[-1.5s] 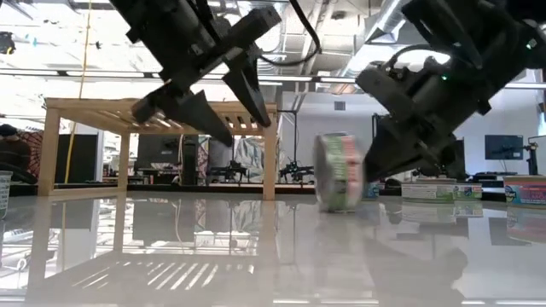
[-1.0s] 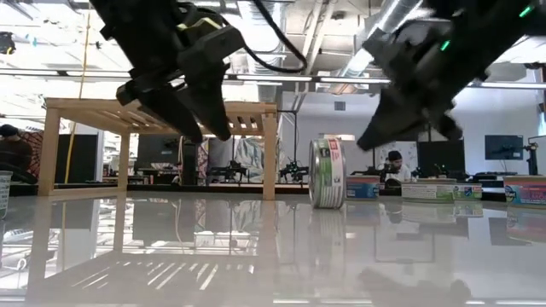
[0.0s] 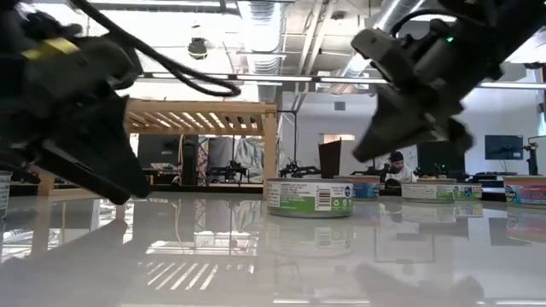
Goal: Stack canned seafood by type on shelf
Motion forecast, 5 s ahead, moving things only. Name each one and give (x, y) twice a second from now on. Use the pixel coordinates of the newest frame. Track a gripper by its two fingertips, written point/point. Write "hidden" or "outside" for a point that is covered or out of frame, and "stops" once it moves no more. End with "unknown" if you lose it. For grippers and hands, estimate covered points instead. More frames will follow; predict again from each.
green and white can: (310, 198) (310, 198) (310, 198) (310, 198) (310, 198) (309, 198) (308, 198) (314, 196) (316, 187) (319, 184) (321, 183)
robot's left gripper: (128, 199)/(146, 193) (203, 168)/(228, 143) (260, 154)/(285, 132) (260, 167)/(285, 140) (259, 166)/(284, 139) (259, 166)/(284, 139) (257, 167)/(282, 141) (251, 173)/(281, 137) (246, 165)/(278, 123) (270, 192)/(302, 149) (280, 185)/(310, 144)
robot's right gripper: (363, 158)/(364, 158) (451, 159)/(458, 161) (378, 156)/(398, 164) (364, 166)/(384, 182) (375, 148)/(384, 171) (337, 172)/(352, 191) (329, 184)/(337, 192) (333, 187)/(335, 189) (341, 190)/(342, 191) stops

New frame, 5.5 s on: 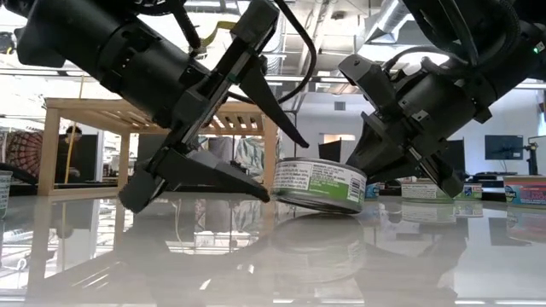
green and white can: (320, 186) (324, 177) (327, 175) (326, 176) (322, 175) (330, 175) (339, 143) (337, 19) (283, 50) (247, 76) (241, 87)
robot's left gripper: (272, 194)/(305, 150) (306, 227)/(339, 182) (302, 226)/(336, 184) (295, 229)/(329, 188) (298, 226)/(317, 205) (301, 225)/(320, 205) (331, 203)/(350, 180) (322, 4)/outside (247, 49)/(254, 38) (247, 81)/(254, 73) (239, 92)/(247, 84)
robot's right gripper: (341, 188)/(342, 190) (344, 189)/(345, 191) (349, 190)/(350, 191) (348, 179)/(349, 180) (353, 182)/(354, 183) (395, 153)/(401, 159) (523, 103)/(520, 114) (517, 105)/(514, 114) (445, 123)/(446, 127) (432, 129)/(434, 132) (418, 135)/(421, 136)

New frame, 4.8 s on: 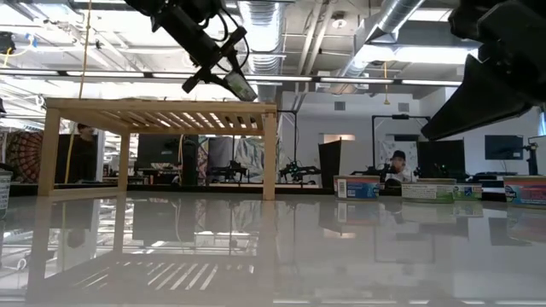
robot's left gripper: (239, 92)/(247, 85) (238, 93)/(247, 84) (236, 94)/(245, 85) (232, 95)/(242, 86) (228, 101)/(245, 87) (230, 101)/(247, 86) (215, 99)/(233, 85) (220, 77)/(237, 63) (217, 53)/(233, 42) (197, 64)/(201, 44) (200, 63)/(200, 40)
robot's right gripper: (423, 133)/(426, 134) (413, 124)/(415, 125) (419, 114)/(421, 116) (419, 113)/(421, 115) (419, 113)/(421, 115) (419, 113)/(421, 115) (419, 113)/(421, 115) (419, 113)/(421, 115) (425, 120)/(427, 123) (410, 108)/(413, 114) (455, 150)/(458, 153)

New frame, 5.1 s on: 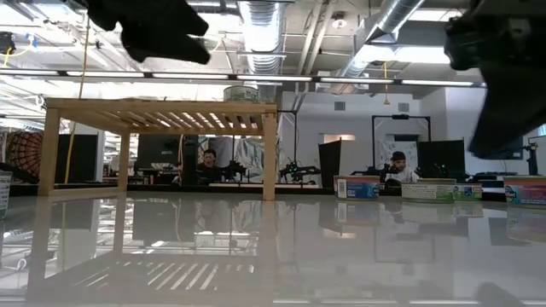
blue and pink can: hidden hidden hidden hidden (366, 194) (350, 193) (342, 193) stops
robot's left gripper: (212, 55)/(209, 30) (242, 12)/outside outside outside (244, 7)/outside (229, 72)/(225, 37) (225, 81)/(222, 45) (228, 93)/(232, 65) (228, 112)/(238, 89) (226, 119)/(239, 91) (267, 128)/(290, 106)
robot's right gripper: (477, 153)/(480, 156) outside outside outside (390, 159)/(391, 160) (382, 118)/(383, 119) (462, 133)/(463, 133) (431, 142)/(431, 143) (413, 127)/(413, 129) (411, 134)/(411, 140) (406, 133)/(408, 146)

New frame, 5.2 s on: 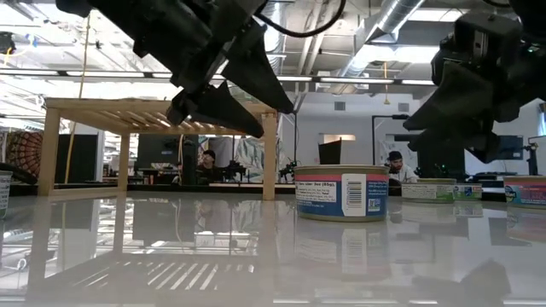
blue and pink can: (342, 193) (342, 193) (342, 193) (342, 193) (344, 193) (348, 192) (348, 189) (353, 180) (358, 184) (362, 194) (363, 194)
robot's left gripper: (264, 131)/(289, 110) (259, 150)/(286, 129) (276, 171)/(306, 147) (275, 173)/(305, 147) (275, 181)/(308, 148) (278, 192)/(313, 155) (300, 208)/(336, 165) (311, 204)/(345, 158) (314, 197)/(341, 162) (328, 179)/(330, 178) (322, 192)/(334, 178)
robot's right gripper: (404, 131)/(408, 150) (382, 151)/(389, 174) (366, 162)/(375, 183) (370, 170)/(376, 181) (371, 175)/(375, 183) (377, 183)/(381, 191) (383, 190)/(387, 197) (386, 193)/(388, 196) (383, 185)/(384, 188) (381, 178)/(383, 185) (386, 164)/(388, 179)

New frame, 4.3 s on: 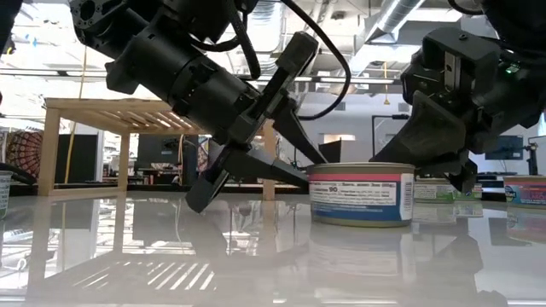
blue and pink can: (362, 194) (363, 194) (363, 194) (364, 194) (364, 194) (361, 194) (360, 195) (375, 195) (379, 193) (395, 187) (419, 179)
robot's left gripper: (319, 190)/(329, 179) (328, 184)/(334, 176) (321, 193)/(337, 175) (324, 187)/(338, 170) (304, 152)/(318, 134) (280, 152)/(297, 132) (276, 151)/(294, 129) (269, 155)/(295, 121) (285, 224)/(326, 174) (305, 201)/(340, 152) (326, 177)/(359, 126)
robot's right gripper: (381, 181)/(383, 186) (385, 180)/(388, 190) (422, 155)/(426, 174) (459, 153)/(468, 174) (398, 157)/(409, 180) (388, 169)/(399, 191) (379, 177)/(386, 191) (381, 182)/(384, 186) (386, 186)/(388, 190) (398, 196)/(400, 199) (425, 219)/(426, 220)

